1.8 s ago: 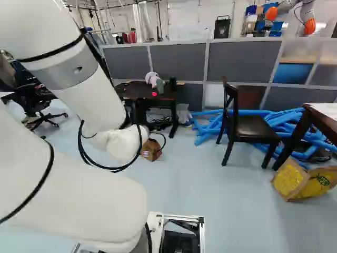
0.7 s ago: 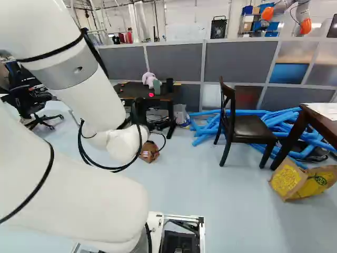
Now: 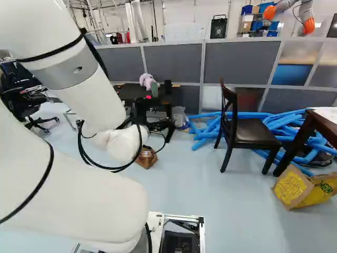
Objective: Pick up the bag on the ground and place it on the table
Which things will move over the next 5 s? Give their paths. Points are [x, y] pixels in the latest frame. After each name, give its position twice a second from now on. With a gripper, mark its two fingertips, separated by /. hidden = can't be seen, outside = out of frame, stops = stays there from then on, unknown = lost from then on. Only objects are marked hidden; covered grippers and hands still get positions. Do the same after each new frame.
brown paper bag: [145, 157] [146, 161] [153, 164] [160, 168] [163, 173] [165, 177] stops
black two-finger gripper: [129, 115]/[149, 114] [129, 115]/[149, 114] [129, 115]/[149, 114] [129, 115]/[149, 114] [130, 114]/[150, 113] [131, 113]/[151, 112] [134, 112]/[154, 112] [136, 114]/[156, 113] [139, 118]/[159, 117] [141, 124]/[161, 123] [142, 133]/[163, 130]

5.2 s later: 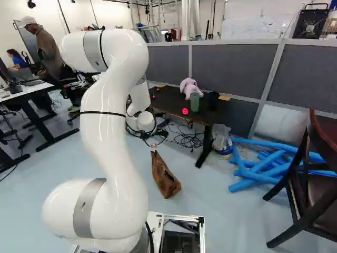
black two-finger gripper: [143, 137]/[164, 133] [145, 145]/[166, 141] [146, 151]/[167, 147] [148, 155]/[167, 149] [149, 159]/[167, 152] [150, 163]/[167, 154] [152, 167]/[167, 158] [153, 169]/[167, 161] [154, 172]/[167, 164] [157, 172]/[164, 168] [158, 169]/[161, 169]

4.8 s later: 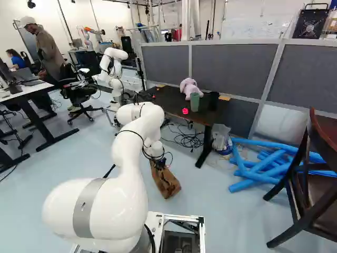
brown paper bag: [164, 178] [163, 178] [163, 175] [162, 176] [161, 177] [161, 180] [162, 181] [161, 181] [160, 181] [158, 179] [156, 176]
black two-finger gripper: [158, 170]/[162, 169] [157, 168]/[161, 168] [157, 166]/[160, 165] [155, 164]/[159, 164] [154, 163]/[157, 163] [154, 164]/[157, 164] [153, 164]/[157, 163] [153, 163]/[157, 162] [152, 161]/[156, 161] [151, 159]/[156, 159] [150, 156]/[155, 156]

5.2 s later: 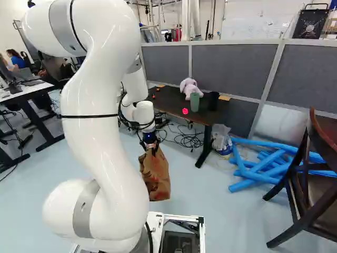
brown paper bag: [155, 174] [152, 171] [152, 163] [154, 156] [157, 151] [158, 147] [159, 142] [160, 135] [161, 129] [161, 126] [161, 124]
black two-finger gripper: [149, 154]/[154, 155] [147, 150]/[153, 151] [147, 144]/[152, 145] [148, 137]/[153, 138] [150, 131]/[155, 132] [150, 125]/[155, 127] [151, 119]/[156, 121] [152, 112]/[157, 114] [153, 105]/[157, 107] [153, 103]/[157, 104] [153, 100]/[157, 101]

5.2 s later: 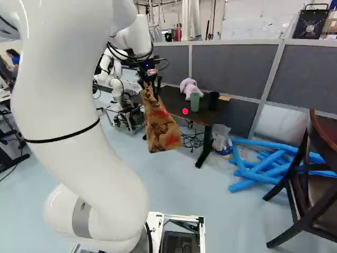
brown paper bag: [161, 123] [161, 123] [160, 123] [160, 123] [161, 123] [160, 123] [160, 123] [160, 122] [160, 121] [160, 118] [159, 114]

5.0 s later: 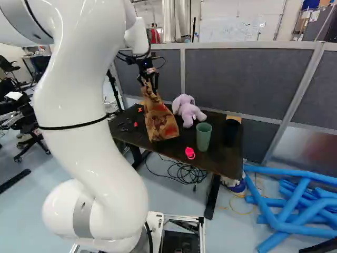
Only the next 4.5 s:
brown paper bag: [159, 114] [156, 116] [153, 118] stops
black two-finger gripper: [151, 93]/[156, 94] [148, 95]/[153, 97] [147, 98]/[152, 99] [148, 100]/[153, 101] [146, 100]/[155, 101] [136, 100]/[161, 102] [134, 99]/[161, 99] [134, 96]/[160, 95] [135, 92]/[160, 90] [135, 89]/[159, 85]

